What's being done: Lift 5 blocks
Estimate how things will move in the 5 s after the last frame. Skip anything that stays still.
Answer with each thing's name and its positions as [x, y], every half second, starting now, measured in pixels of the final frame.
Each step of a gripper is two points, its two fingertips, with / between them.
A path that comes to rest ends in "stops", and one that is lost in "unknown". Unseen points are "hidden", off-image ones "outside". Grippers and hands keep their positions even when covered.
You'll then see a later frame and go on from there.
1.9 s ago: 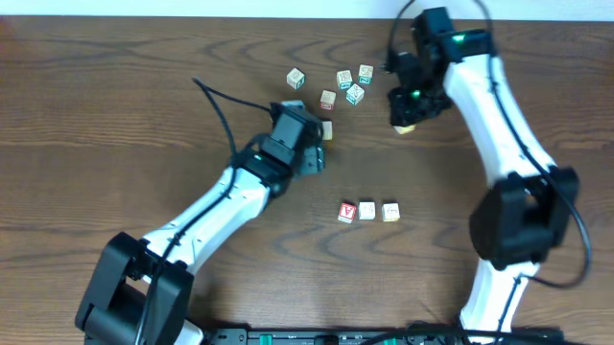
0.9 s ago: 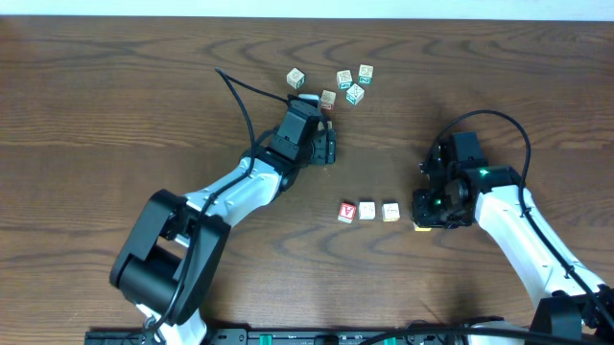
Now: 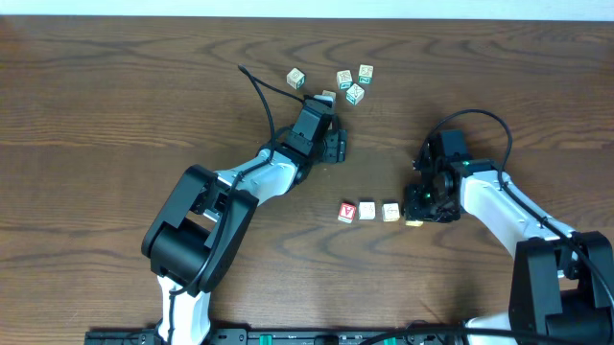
robot's left gripper: [311, 131]/[342, 137] [316, 126]/[332, 130] [318, 126]/[329, 129] [309, 140]/[320, 143] [322, 173]/[332, 177] [320, 180]/[331, 184] [307, 189]/[318, 193] [309, 196]/[320, 200] [317, 199]/[328, 203] [321, 204]/[332, 207] [321, 208]/[333, 211]
robot's right gripper: [404, 212]/[421, 213] [399, 212]/[426, 214] [402, 215]/[426, 217] [418, 204]/[426, 205] [450, 203]/[450, 203] [440, 223]/[440, 223] [421, 223]/[421, 223] [418, 222]/[418, 222] [412, 217]/[412, 217] stops

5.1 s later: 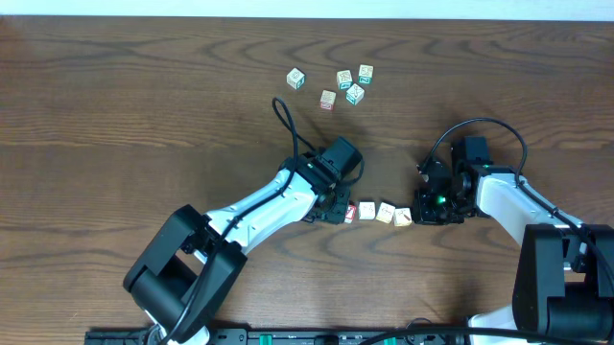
wooden block with hammer picture: [403, 217] [403, 217] [403, 217] [401, 217] [397, 218] [395, 216] [380, 218] stops
wooden block with red letter A: [347, 213] [347, 213] [347, 213] [347, 213] [346, 213] [346, 213] [336, 211] stops
white wooden block: [366, 210] [366, 210] [366, 210] [366, 210] [366, 210] [365, 211] [351, 209] stops
wooden block with yellow side: [386, 213] [386, 213] [386, 213] [384, 213] [382, 213] [380, 213] [366, 213] stops
robot's left gripper: [319, 209]/[333, 213] [313, 217]/[330, 222] [307, 220]/[327, 226] [305, 210]/[327, 217] [293, 198]/[318, 207] [288, 192]/[314, 200] [289, 191]/[315, 200] [283, 189]/[309, 196] [280, 190]/[282, 190] [292, 204]/[293, 204] [303, 203]/[305, 204]
robot's right gripper: [410, 216]/[410, 216] [410, 215]/[410, 215] [410, 215]/[410, 215] [407, 218]/[407, 218] [405, 217]/[405, 217] [402, 212]/[402, 212] [389, 217]/[389, 217] [389, 218]/[389, 218] [390, 218]/[390, 218] stops

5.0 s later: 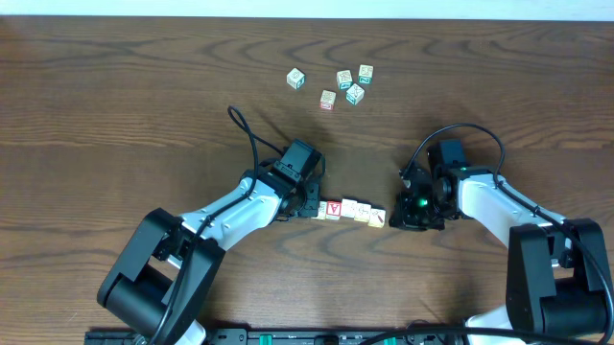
robot's left gripper: [303, 203]/[305, 204] [304, 204]/[306, 204] [305, 204]/[307, 205] [310, 207]/[311, 207] [309, 207]/[311, 207] [307, 205]/[309, 205] [295, 197]/[296, 197] [288, 195]/[290, 195] stops
robot's right gripper: [390, 223]/[390, 223] [383, 217]/[383, 217] [382, 211]/[382, 211] [393, 217]/[393, 217] [406, 187]/[406, 187] [386, 150]/[386, 150] [358, 164]/[358, 164] [346, 173]/[346, 173] [346, 186]/[346, 186] [348, 193]/[348, 193] [350, 197]/[350, 197]

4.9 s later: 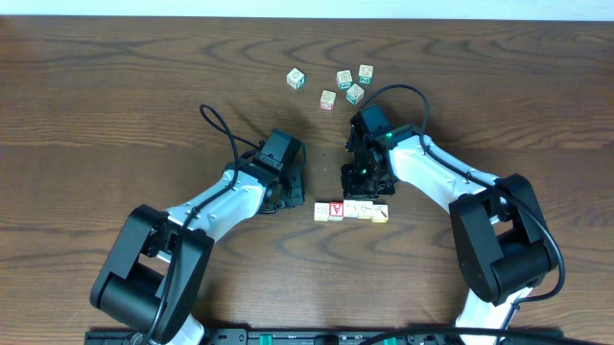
robot's right gripper: [350, 196]/[350, 196] [350, 197]/[350, 197] [351, 199]/[351, 199] [349, 194]/[349, 194] [354, 193]/[354, 193] [362, 195]/[362, 195] [364, 197]/[364, 197] [365, 199]/[365, 199] [356, 185]/[356, 185] [343, 191]/[343, 191] [344, 196]/[344, 196]

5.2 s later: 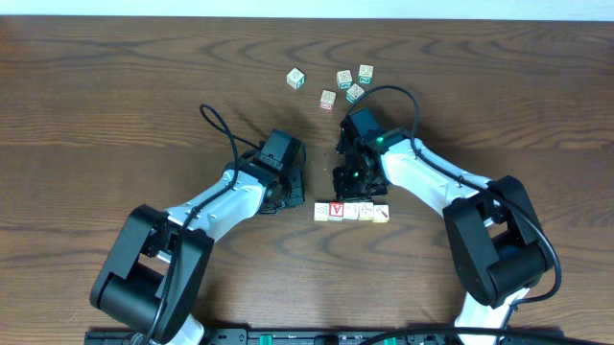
robot's right gripper: [342, 197]/[342, 197] [343, 199]/[343, 199] [342, 194]/[342, 194] [372, 189]/[372, 189] [405, 210]/[405, 210] [410, 231]/[410, 231] [392, 241]/[392, 241] [384, 240]/[384, 240] [379, 236]/[379, 236] [384, 240]/[384, 240] [392, 227]/[392, 227]

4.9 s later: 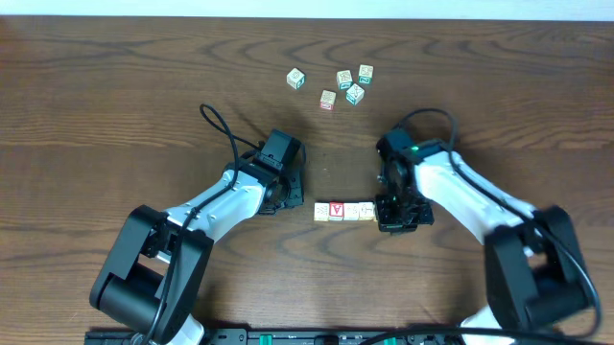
robot's left gripper: [285, 196]/[287, 196] [285, 196]/[287, 196] [285, 196]/[287, 196] [285, 196]/[286, 196] [285, 196]/[286, 196] [285, 196]/[286, 196] [285, 196]/[286, 196] [285, 196]/[286, 196] [290, 196]/[291, 196] [292, 198]/[293, 198] [303, 203]/[304, 203]
robot's right gripper: [392, 231]/[392, 231] [388, 230]/[388, 230] [386, 229]/[386, 229] [385, 228]/[385, 228] [381, 226]/[381, 226] [379, 223]/[379, 223] [381, 228]/[381, 228] [400, 238]/[400, 238] [401, 213]/[401, 213] [394, 219]/[394, 219] [387, 215]/[387, 215]

